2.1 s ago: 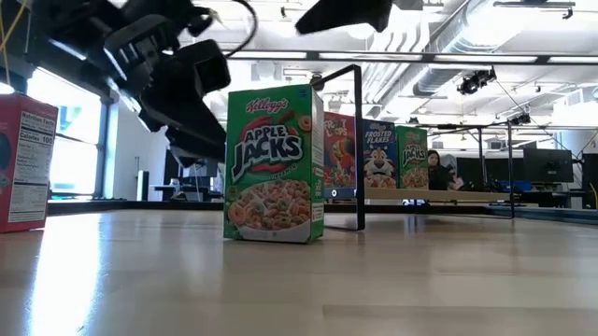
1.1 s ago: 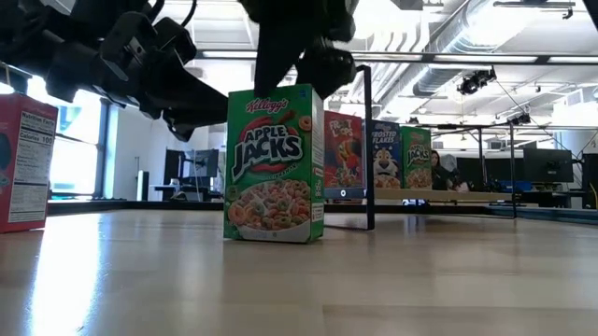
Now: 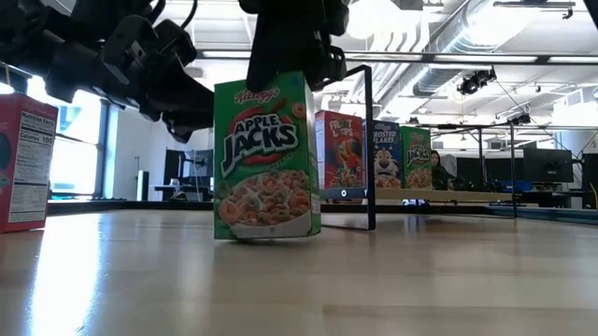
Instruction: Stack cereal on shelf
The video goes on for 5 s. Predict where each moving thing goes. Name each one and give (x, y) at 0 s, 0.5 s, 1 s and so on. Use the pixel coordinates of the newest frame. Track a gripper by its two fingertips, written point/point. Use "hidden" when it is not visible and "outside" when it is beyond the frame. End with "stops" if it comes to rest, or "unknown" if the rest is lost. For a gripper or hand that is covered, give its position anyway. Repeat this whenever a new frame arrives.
green Apple Jacks cereal box: (266, 157) (189, 143) (103, 229) (103, 229) (103, 229) (100, 228) (91, 225) (77, 204) (89, 149) (79, 117) (178, 117)
robot's left gripper: (235, 119)/(230, 108) (234, 120)/(229, 109) (206, 138)/(198, 125) (9, 40)/outside outside outside outside outside outside outside outside
robot's right gripper: (258, 88)/(273, 109) outside/(249, 8) outside outside (290, 66)/(290, 67) (248, 205)/(249, 205) (208, 182)/(209, 182) (158, 257)/(159, 257) (18, 23)/(21, 26) outside outside

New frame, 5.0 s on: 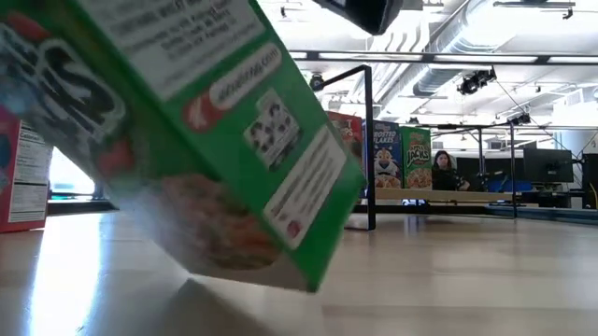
green Apple Jacks cereal box: (178, 117) (178, 89) (187, 112) (206, 117) (154, 126) (155, 132) (155, 137) stops
robot's left gripper: outside outside (131, 8)/(131, 8) (147, 50)/(143, 43) (154, 70)/(140, 43) (134, 65)/(116, 40) (132, 32)/(106, 0) (125, 39)/(98, 4) (166, 28)/outside (165, 32)/(145, 5) (160, 28)/(138, 1)
robot's right gripper: outside outside (196, 13)/(197, 14) (249, 28)/(249, 28) (267, 59)/(284, 78) (264, 24)/(308, 87) outside outside outside outside outside

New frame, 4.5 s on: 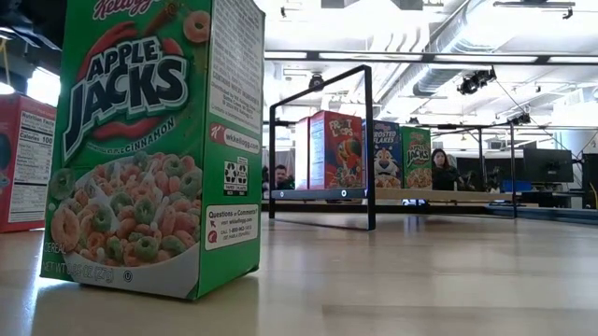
green Apple Jacks cereal box: (155, 138) (155, 138) (155, 138) (157, 138) (160, 119) (170, 46) (272, 65) (375, 85) (444, 122) (444, 150) (441, 154)
robot's left gripper: (165, 32)/(145, 5) (160, 28)/(138, 1) (160, 30)/(137, 3) (159, 31)/(137, 5) (164, 33)/(143, 7) (178, 2)/outside (190, 8)/outside (203, 23)/(196, 7) (209, 33)/(203, 19) stops
robot's right gripper: outside outside outside/(220, 42) outside/(225, 96) (147, 18)/(201, 75) outside outside outside/(415, 5) (442, 100)/(431, 102) (439, 126)/(429, 128) (436, 126)/(423, 125)

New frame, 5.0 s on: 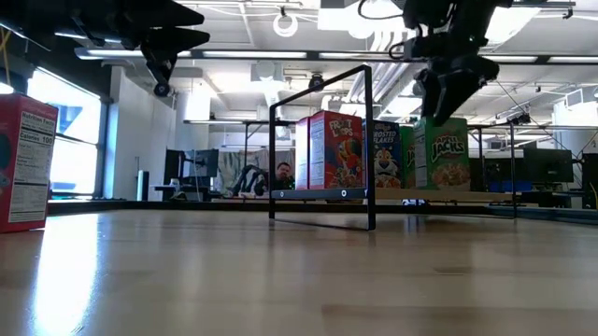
robot's left gripper: (210, 36)/(205, 21) (220, 42)/(218, 34) (225, 39)/(225, 39) (223, 49)/(223, 49) (223, 50)/(223, 50) (221, 48)/(221, 48) (160, 31)/(160, 31) outside outside outside outside
robot's right gripper: (436, 126)/(423, 125) (445, 101)/(446, 104) (453, 163)/(454, 163) (443, 168)/(444, 168) (453, 170)/(453, 170) (447, 166)/(447, 166) (425, 118)/(425, 118) (422, 104)/(422, 104) stops

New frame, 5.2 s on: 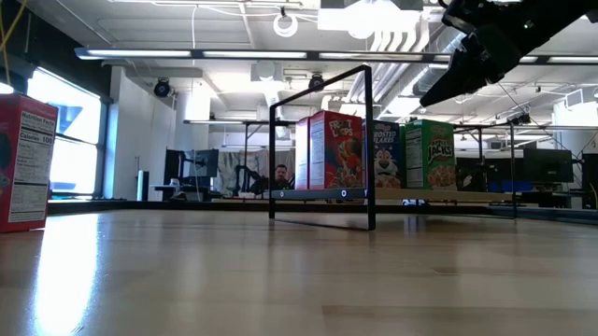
blue Frosted Flakes cereal box: hidden hidden hidden (202, 136) (268, 110) (337, 110) (324, 150) (318, 157) stops
robot's left gripper: outside outside outside (101, 109)/(89, 93) (263, 83)/(262, 59) (300, 87)/(299, 63) (307, 110)/(305, 83) (317, 59)/(314, 22) (294, 18)/outside (270, 18)/outside (256, 24)/outside
robot's right gripper: (421, 103)/(421, 103) (420, 102)/(420, 102) (421, 102)/(421, 102) (440, 82)/(432, 91) (465, 60)/(447, 80) (463, 54)/(445, 75) (466, 44)/(446, 67) (455, 57)/(434, 82) (429, 17)/(400, 59) (364, 11)/(356, 60) (322, 87)/(329, 109)

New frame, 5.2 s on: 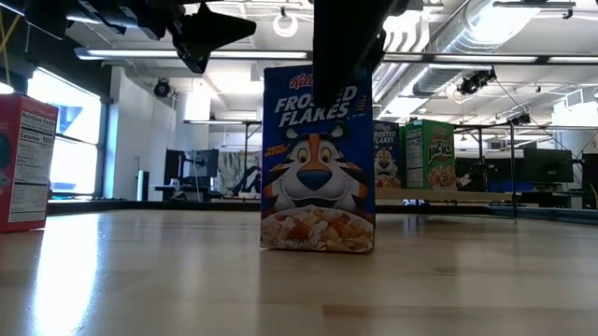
blue Frosted Flakes cereal box: (318, 157) (317, 151) (351, 71) (446, 37) (498, 68) (477, 97) (433, 115) (408, 148) (400, 150) (400, 154) (405, 169)
robot's left gripper: (255, 25)/outside (253, 32)/outside (251, 38)/(236, 6) (251, 38)/(236, 6) (254, 27)/outside (264, 30)/outside (271, 51)/(266, 34) (267, 61)/(264, 51) (264, 64)/(261, 54) (265, 61)/(263, 55) (270, 42)/(270, 41)
robot's right gripper: (326, 105)/(332, 124) (328, 110)/(331, 123) (337, 3)/(330, 26) outside (532, 38)/(508, 49) (486, 79)/(470, 83) (442, 94)/(429, 96) (416, 135)/(404, 134) (407, 131)/(392, 126) (417, 112)/(410, 113) (410, 133)/(410, 134)

